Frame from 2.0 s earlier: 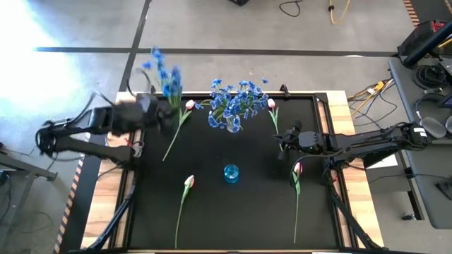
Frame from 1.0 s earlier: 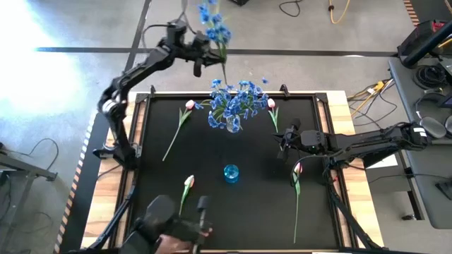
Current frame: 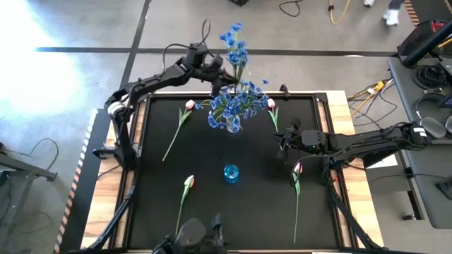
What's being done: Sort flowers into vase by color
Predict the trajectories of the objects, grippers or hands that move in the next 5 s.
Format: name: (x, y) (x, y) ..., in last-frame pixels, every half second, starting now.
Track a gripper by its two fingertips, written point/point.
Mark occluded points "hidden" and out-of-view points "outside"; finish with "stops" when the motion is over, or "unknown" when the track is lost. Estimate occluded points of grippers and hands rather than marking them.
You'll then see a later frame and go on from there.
blue flower sprig: (236, 60) (231, 65) (231, 70) (233, 74) (234, 78) (233, 82) (234, 86) (237, 86) (242, 86) (248, 91) (249, 89)
blue flower bunch: (233, 104) (233, 104) (234, 105) (233, 106) (232, 107) (232, 107) (232, 108) (232, 111) stops
left gripper: (238, 80)/(237, 83) (234, 85)/(234, 87) (235, 89)/(234, 91) (235, 92)/(234, 95) (235, 95)/(234, 97) (235, 95)/(234, 97) (234, 97)/(234, 99) (235, 97)/(234, 99) (236, 96)/(236, 98) (238, 96)/(237, 99) (237, 93)/(236, 95)

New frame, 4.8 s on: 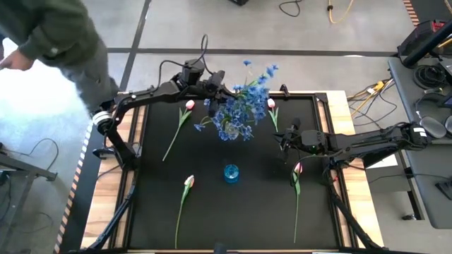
blue flower sprig: (251, 94) (246, 82) (246, 82) (240, 74) (233, 66) (229, 61) (233, 57) (253, 53) (290, 59) (311, 82) (311, 106)
left gripper: (239, 97)/(238, 99) (234, 87)/(234, 89) (237, 87)/(237, 90) (234, 83)/(234, 85) (231, 78)/(231, 80) (230, 75)/(230, 78) (230, 70)/(229, 75) (225, 68)/(223, 76) (213, 79)/(211, 85) (201, 90)/(200, 93) (201, 94)/(201, 96)
right gripper: (271, 135)/(272, 133) (269, 134)/(270, 131) (268, 134)/(270, 130) (257, 119)/(259, 111) (245, 105)/(249, 93) (237, 91)/(240, 81) (239, 81)/(241, 78) (260, 80)/(262, 78) (292, 86)/(294, 84) (289, 97)/(290, 95) (279, 115)/(280, 113)

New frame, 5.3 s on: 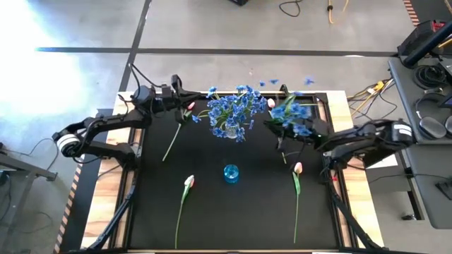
blue flower sprig: (291, 114) (265, 116) (250, 117) (241, 116) (240, 116) (240, 116) (241, 114) (242, 111) (252, 113) (240, 106) (224, 102)
blue flower bunch: (230, 113) (230, 113) (229, 111) (227, 110) (226, 109) (226, 109) (226, 109) (226, 108) (219, 104) (216, 104) (213, 105)
clear glass vase: (232, 129) (232, 129) (232, 129) (232, 129) (232, 129) (232, 129) (231, 129) (231, 129) (225, 125) (223, 126) (220, 127)
left gripper: (202, 95)/(202, 97) (202, 95)/(202, 97) (202, 95)/(202, 97) (203, 95)/(203, 97) (203, 97)/(203, 99) (198, 114)/(196, 120) (206, 120)/(204, 128) (214, 126)/(213, 136) (217, 123)/(216, 133) stops
right gripper: (263, 123)/(265, 121) (250, 125)/(251, 123) (243, 125)/(245, 123) (239, 123)/(241, 121) (239, 123)/(240, 121) (239, 123)/(240, 121) (238, 122)/(240, 120) (238, 121)/(239, 119) (232, 118)/(234, 116) (228, 118)/(229, 116) (222, 118)/(223, 116)

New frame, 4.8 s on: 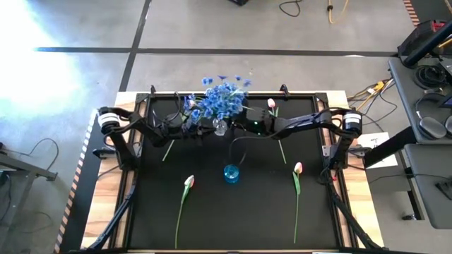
blue flower sprig: (227, 101) (221, 104) (216, 107) (214, 107) (215, 107) stops

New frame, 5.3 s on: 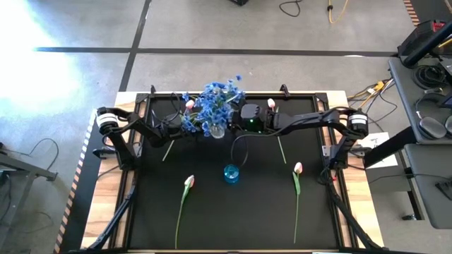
blue flower sprig: (217, 109) (216, 109) (216, 109) (216, 110) (219, 109) (227, 108) (234, 106) stops
blue flower bunch: (213, 104) (213, 103) (213, 103) (213, 103) (215, 103) (222, 101) (228, 99) stops
clear glass vase: (218, 129) (218, 129) (218, 129) (218, 129) (220, 128) (226, 126) (232, 123) stops
left gripper: (218, 122)/(217, 132) (218, 122)/(217, 132) (218, 122)/(216, 132) (212, 126)/(211, 133) (215, 128)/(214, 131) (220, 127)/(220, 130) (225, 126)/(225, 129) (215, 125)/(215, 127) (206, 123)/(205, 126) (198, 122)/(197, 124) (198, 122)/(197, 124)
right gripper: (219, 123)/(222, 109) (218, 123)/(221, 109) (222, 120)/(226, 105) (230, 116)/(233, 104) (246, 124)/(248, 121) (246, 131)/(247, 128) (246, 137)/(246, 135) (252, 138)/(254, 132) (259, 138)/(262, 129) (263, 136)/(268, 125) (260, 123)/(268, 116)

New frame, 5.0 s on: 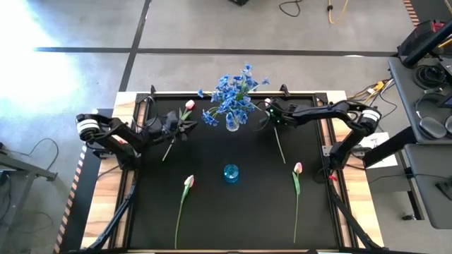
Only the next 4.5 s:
pink tulip: (275, 129) (281, 113) (281, 117) (262, 136) (248, 139) (239, 143) (233, 154) (227, 158) (221, 157) (215, 163)
right gripper: (260, 123)/(268, 116) (276, 109)/(278, 106) (279, 117)/(281, 114) (261, 140)/(262, 137) (246, 142)/(247, 140) (238, 146)/(239, 144) (233, 155)/(234, 152) (229, 161)/(230, 154) (227, 160)/(230, 147) (227, 157)/(231, 146)

